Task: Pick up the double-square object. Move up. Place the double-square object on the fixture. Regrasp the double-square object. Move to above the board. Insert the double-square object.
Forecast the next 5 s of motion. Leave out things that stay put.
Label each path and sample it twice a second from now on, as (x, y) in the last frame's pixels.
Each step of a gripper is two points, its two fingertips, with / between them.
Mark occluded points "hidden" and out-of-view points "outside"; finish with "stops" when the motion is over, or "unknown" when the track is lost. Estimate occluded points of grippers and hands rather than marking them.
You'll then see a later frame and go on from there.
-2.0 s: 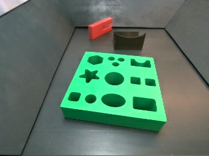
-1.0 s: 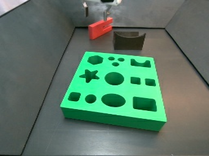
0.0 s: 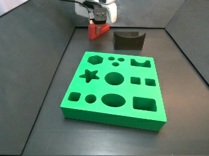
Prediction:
red double-square block: (99, 28) (99, 25) (99, 21) (99, 17) (99, 7) (100, 1) (107, 1) (118, 4) (125, 4) (128, 5) (130, 9)
gripper: (99, 34)/(93, 32) (100, 33)/(93, 31) (99, 31)/(94, 29) (99, 22)/(93, 20) (100, 10)/(93, 9) outside (112, 2)/(102, 2) (125, 5)/(114, 6) (132, 5)/(122, 6) (139, 4)/(128, 5) (139, 4)/(128, 5)

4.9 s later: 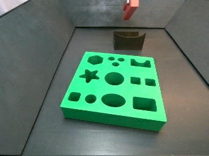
red double-square block: (131, 7) (129, 17) (129, 21) (130, 22) (130, 25) stops
gripper: (139, 4)/(128, 5) (136, 18)/(127, 18) (136, 24)/(127, 24) (137, 24)/(128, 23) (145, 20)/(123, 19) (149, 1)/outside outside outside outside outside outside

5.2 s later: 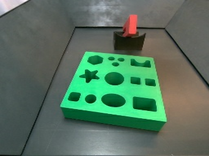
red double-square block: (130, 26) (130, 26) (130, 26) (130, 26) (130, 26) (131, 27) (138, 16) (144, 4) hidden hidden hidden
gripper: outside outside outside (147, 6)/(124, 5) (144, 23)/(123, 23) (137, 32)/(128, 32) (145, 18)/(135, 17) outside outside outside outside

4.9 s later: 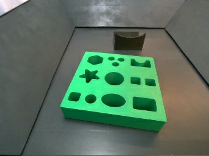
red double-square block: hidden (106, 0) (108, 2) (110, 4) (115, 5) (118, 6) (122, 7) (127, 8) (139, 26) (149, 44) (153, 52)
gripper: outside outside outside outside outside outside outside outside (135, 12)/(134, 7) (144, 38)/(144, 31) (149, 47)/(149, 40)

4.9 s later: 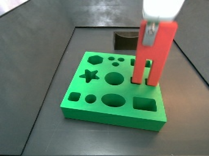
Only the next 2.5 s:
red double-square block: (154, 52) (148, 53) (146, 56) (147, 59) (148, 63) (149, 65)
gripper: (148, 46)/(148, 38) (142, 47)/(143, 40) (137, 52)/(136, 44) (140, 57)/(138, 48) (141, 64)/(140, 54) (143, 66)/(142, 56)

